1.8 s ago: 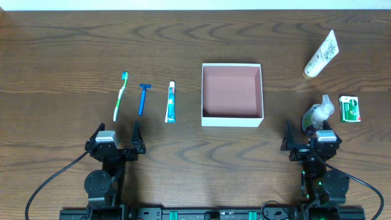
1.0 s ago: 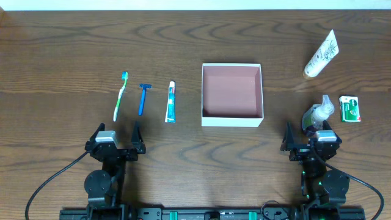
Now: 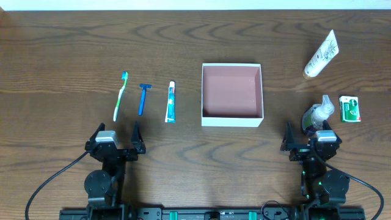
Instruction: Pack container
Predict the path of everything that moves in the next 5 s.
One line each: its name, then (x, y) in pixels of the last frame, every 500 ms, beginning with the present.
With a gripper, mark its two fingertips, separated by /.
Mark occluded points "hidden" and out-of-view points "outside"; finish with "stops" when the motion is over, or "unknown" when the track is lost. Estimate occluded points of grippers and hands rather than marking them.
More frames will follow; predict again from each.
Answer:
robot's right gripper: (288, 123)/(322, 122) (288, 123)/(322, 122) (289, 122)/(323, 121) (299, 119)/(338, 113) (312, 109)/(357, 106) (301, 93)/(339, 89) (307, 91)/(343, 88) (304, 95)/(337, 96) (306, 108)/(338, 110) (316, 101)/(348, 106) (310, 105)/(338, 109)

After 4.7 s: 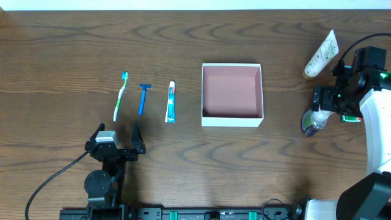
robot's right gripper: (311, 104)/(341, 109) (311, 105)/(336, 108) (312, 106)/(331, 109) (313, 106)/(330, 108) (312, 109)/(329, 111) (310, 107)/(327, 108) (313, 107)/(327, 107) (314, 107)/(328, 107) (314, 108)/(327, 108) (312, 109)/(326, 109) (314, 109)/(323, 109)

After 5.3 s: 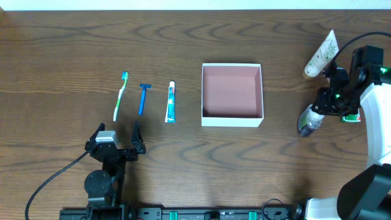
clear pump bottle with purple liquid: (313, 117) (312, 95) (314, 101) (317, 106) (316, 109) (314, 107) (307, 94) (279, 66) (251, 59) (251, 65) (252, 71)
robot's right gripper: (315, 109)/(323, 109) (317, 86)/(325, 87) (316, 86)/(324, 87) (321, 92)/(329, 93) (316, 98)/(324, 99) (314, 96)/(321, 97) (313, 87)/(321, 88) (274, 43)/(282, 42) (249, 49)/(256, 48) (247, 52)/(254, 51) (248, 56)/(255, 55)

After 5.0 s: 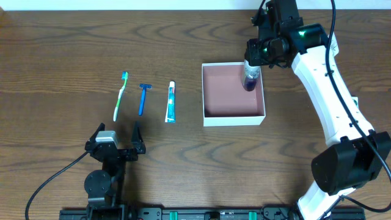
robot's right gripper: (248, 56)/(255, 55) (249, 56)/(257, 55) (248, 60)/(255, 59) (246, 62)/(253, 62) (247, 61)/(258, 60) (249, 61)/(263, 60) (258, 48)/(275, 48) (267, 39)/(296, 38) (310, 52)/(349, 55) (337, 63)/(377, 71) (358, 75)/outside

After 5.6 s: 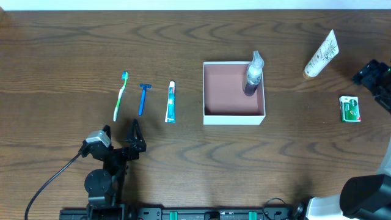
robot's left gripper: (108, 127)/(135, 124) (123, 133)/(150, 131) (122, 124)/(150, 122) (112, 109)/(143, 108) stops
robot's right gripper: (362, 84)/(390, 109) (361, 83)/(388, 108) (360, 83)/(388, 108) (361, 83)/(388, 108) (344, 76)/(374, 95) (341, 76)/(374, 88) (342, 87)/(375, 90) (344, 87)/(379, 90) (338, 93)/(369, 94) (343, 100)/(373, 101) (333, 107)/(359, 110)

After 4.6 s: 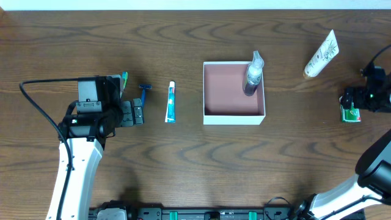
green and white soap packet: (350, 109) (350, 109) (350, 109) (350, 109) (349, 109) (351, 106) (364, 93) (365, 65) (317, 45) (274, 55) (239, 64)
robot's right gripper: (342, 102)/(371, 105) (333, 108)/(359, 111) (335, 110)/(362, 112) (335, 112)/(360, 114) (338, 114)/(357, 115) (343, 113)/(354, 114) (351, 103)/(363, 106) (370, 64)/(383, 68) (300, 45)/(315, 45) (248, 52)/(263, 52) (229, 65)/(243, 65)

